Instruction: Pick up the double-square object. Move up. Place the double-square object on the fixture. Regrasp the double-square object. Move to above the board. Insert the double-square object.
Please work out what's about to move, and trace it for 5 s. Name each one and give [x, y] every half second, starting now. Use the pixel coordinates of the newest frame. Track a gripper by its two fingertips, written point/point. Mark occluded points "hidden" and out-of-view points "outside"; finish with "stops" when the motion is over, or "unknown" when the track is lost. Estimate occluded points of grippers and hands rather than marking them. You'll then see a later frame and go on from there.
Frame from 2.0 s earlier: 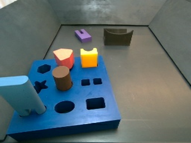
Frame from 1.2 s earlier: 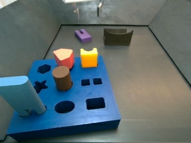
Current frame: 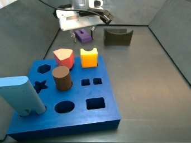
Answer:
purple double-square block: [83, 36] [83, 36] [83, 36] [83, 33] [83, 28] [83, 19] [83, 10] [83, 0] hidden hidden hidden
gripper: [92, 38]/[77, 42] [88, 39]/[81, 41] [88, 39]/[81, 41] [88, 39]/[81, 41] [88, 32]/[81, 33] [88, 23]/[81, 25] [88, 12]/[80, 13] [88, 1]/[79, 2] outside outside outside

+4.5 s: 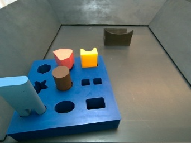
purple double-square block: hidden hidden hidden [120, 3] [119, 13] [118, 23] [118, 27] [118, 30] [118, 33] stops
gripper: outside outside [121, 4]/[112, 4] [126, 4]/[117, 4] [126, 6]/[116, 6] [124, 22]/[115, 22] [124, 32]/[116, 32] [129, 32]/[111, 31] [132, 21]/[113, 20] [135, 8]/[114, 7] [137, 1]/outside

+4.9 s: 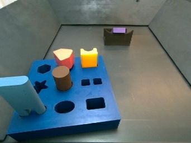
purple double-square block: [118, 33] [118, 33] [118, 33] [118, 33] [118, 33] [118, 33] [118, 33] [118, 33] [118, 33] [118, 31] [123, 22]
gripper: [138, 1]/outside [137, 2]/outside [136, 1]/outside outside outside outside [130, 4]/[110, 3] [127, 18]/[109, 18] [126, 28]/[109, 28] [126, 32]/[109, 32] [125, 28]/[117, 28]

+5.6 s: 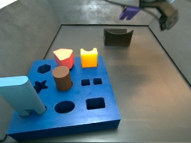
purple double-square block: [130, 11] hidden hidden hidden hidden hidden [96, 0] [99, 13] [95, 40] [94, 54] [94, 66]
gripper: [135, 12]/[126, 12] outside outside outside outside outside outside [111, 4]/[90, 3] [104, 35]/[87, 36] [101, 53]/[86, 54] [101, 62]/[86, 63]

